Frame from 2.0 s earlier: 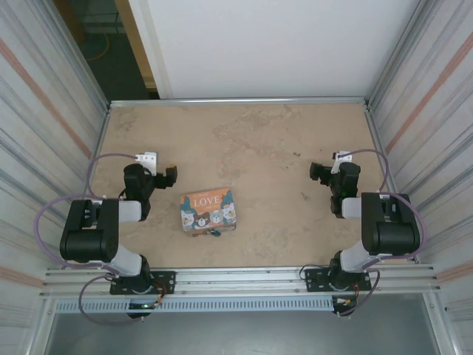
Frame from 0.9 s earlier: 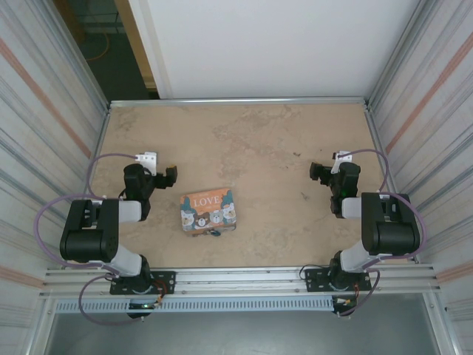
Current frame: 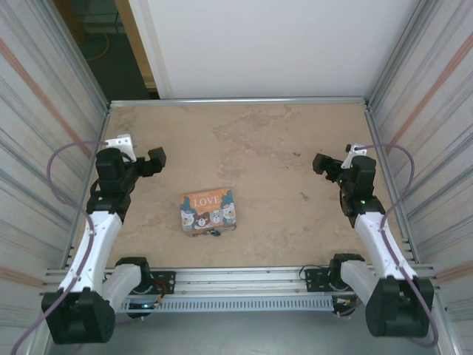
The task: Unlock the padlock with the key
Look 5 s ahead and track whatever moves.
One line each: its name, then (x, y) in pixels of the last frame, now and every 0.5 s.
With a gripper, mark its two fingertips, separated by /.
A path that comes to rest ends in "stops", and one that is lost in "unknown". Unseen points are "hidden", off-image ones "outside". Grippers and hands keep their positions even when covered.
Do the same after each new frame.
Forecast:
orange LOVE tin box: (208, 212) (208, 212) (208, 212) (209, 212) (209, 212) (214, 210) (223, 203) (235, 194) (245, 188) stops
small blue padlock: (214, 232) (214, 232) (214, 232) (214, 232) (214, 232) (217, 231) (222, 223) (229, 212) (236, 204) stops
robot's left gripper: (135, 153)/(160, 150) (152, 185)/(171, 175) (164, 209)/(180, 196) (179, 217)/(194, 203) (183, 216)/(199, 202) (191, 214)/(208, 202) (200, 200)/(218, 188) (215, 185)/(232, 174) (227, 176)/(244, 166) (224, 170)/(242, 161) (203, 163)/(222, 157)
robot's right gripper: (320, 156)/(344, 162) (300, 180)/(320, 187) (268, 195)/(288, 200) (235, 203)/(256, 204) (224, 205)/(245, 207) (220, 203)/(239, 206) (231, 200)/(247, 204) (243, 192)/(259, 197) (252, 189)/(268, 196) (263, 184)/(281, 192) (293, 188)/(312, 197)

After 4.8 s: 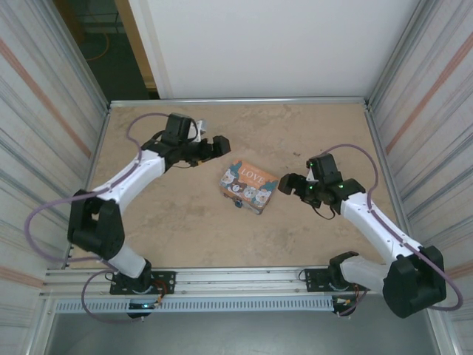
small metal key: hidden (305, 196) (305, 196) (305, 196) (305, 196) (305, 196) (305, 196) (303, 195) (297, 187) (281, 181) hidden
robot's left gripper: (211, 157)/(230, 150) (188, 171)/(208, 165) (169, 181)/(187, 172) (169, 181)/(187, 173) (170, 182)/(187, 173) (170, 182)/(187, 173) (169, 182)/(187, 173) (169, 182)/(187, 173) (176, 181)/(189, 168) (207, 180)/(213, 163) (224, 183)/(224, 161)
robot's right gripper: (282, 187)/(301, 195) (300, 192)/(318, 200) (303, 191)/(315, 196) (305, 194)/(313, 198) (304, 196)/(310, 199) (304, 198)/(309, 200) (306, 199)/(309, 200) (304, 194)/(304, 195) (302, 184)/(302, 184) (283, 178)/(283, 178) (262, 180)/(263, 180)

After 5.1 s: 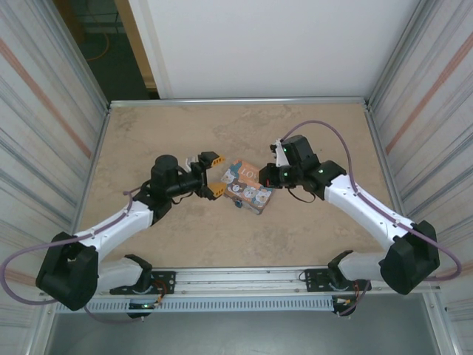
small metal key: hidden hidden hidden (231, 182) (228, 180) (218, 166) (216, 156) stops
robot's left gripper: (226, 183)/(225, 161) (236, 186)/(233, 164) (233, 183)/(231, 170) (232, 180)/(230, 172) (231, 176)/(231, 176) (215, 154)/(215, 154) (219, 146)/(219, 146) stops
robot's right gripper: (259, 178)/(259, 178) (237, 175)/(237, 175) (231, 179)/(231, 179) (231, 179)/(231, 179) (232, 178)/(232, 178) (240, 167)/(246, 167) (227, 159)/(233, 158) (221, 160)/(226, 159) (217, 159)/(221, 159) stops

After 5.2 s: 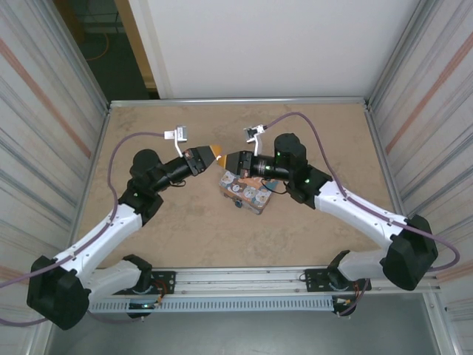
small metal key: (219, 158) (235, 163) (255, 177) (259, 186) stops
robot's left gripper: (219, 149)/(220, 149) (207, 152)/(213, 152) (199, 178)/(213, 180) (216, 200)/(231, 204) (226, 199)/(240, 203) (231, 193)/(245, 195) (230, 189)/(244, 191) (229, 198)/(241, 203) (235, 196)/(244, 201) (237, 196)/(246, 201) (240, 198)/(247, 202)
robot's right gripper: (220, 159)/(221, 159) (237, 167)/(238, 167) (255, 181)/(255, 181) (260, 190)/(260, 190) (260, 193)/(260, 193) (260, 192)/(260, 192) (261, 188)/(261, 188) stops

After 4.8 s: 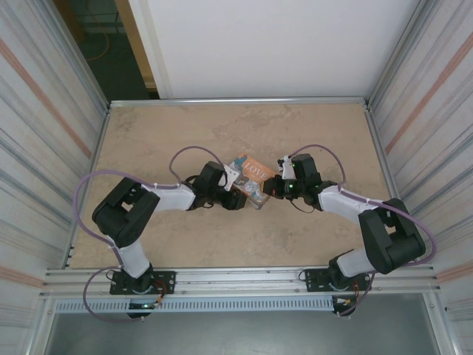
small metal key: (259, 185) (259, 185) (261, 182) (264, 180) (265, 200) (266, 208) (261, 210) (257, 206) (256, 203) stops
robot's left gripper: (238, 197)/(246, 201) (239, 198)/(245, 201) (240, 198)/(244, 200) (240, 202)/(244, 202) (244, 203)/(248, 202) (247, 203)/(251, 201) stops
robot's right gripper: (262, 188)/(262, 188) (262, 188)/(262, 188) (262, 187)/(263, 187) (266, 184)/(267, 184) (267, 202)/(268, 202) (266, 213)/(266, 212) (262, 215)/(262, 215) (259, 209)/(259, 209) stops

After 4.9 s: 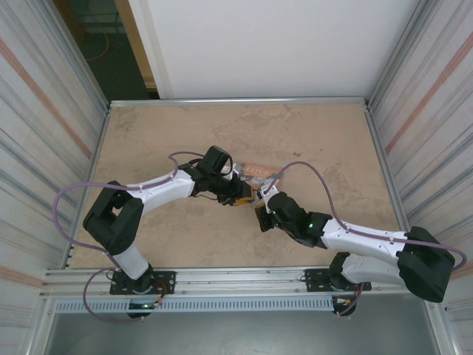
orange LOVE tin box: (258, 185) (256, 183) (254, 181) (251, 179) (247, 177) (243, 174) (240, 174) (238, 174) stops
small blue padlock: (253, 198) (252, 196) (251, 195) (248, 194) (244, 195) (240, 197) (237, 198) (233, 199) stops
small metal key: (256, 203) (254, 200) (253, 197) (250, 196) (246, 198) (241, 199) (238, 201) (235, 204) stops
robot's left gripper: (249, 201)/(253, 199) (250, 201)/(254, 198) (250, 198)/(253, 195) (246, 194)/(250, 191) (240, 194)/(244, 191) (235, 197)/(239, 194) (235, 200)/(242, 195) (215, 191)/(222, 185) (210, 201)/(216, 194) (211, 203)/(216, 195) (215, 204)/(219, 197)
robot's right gripper: (257, 207)/(257, 207) (257, 205)/(257, 205) (256, 201)/(256, 201) (251, 195)/(251, 195) (245, 196)/(245, 196) (239, 201)/(239, 201) (238, 204)/(238, 204) (236, 205)/(236, 205) (232, 209)/(232, 209) stops

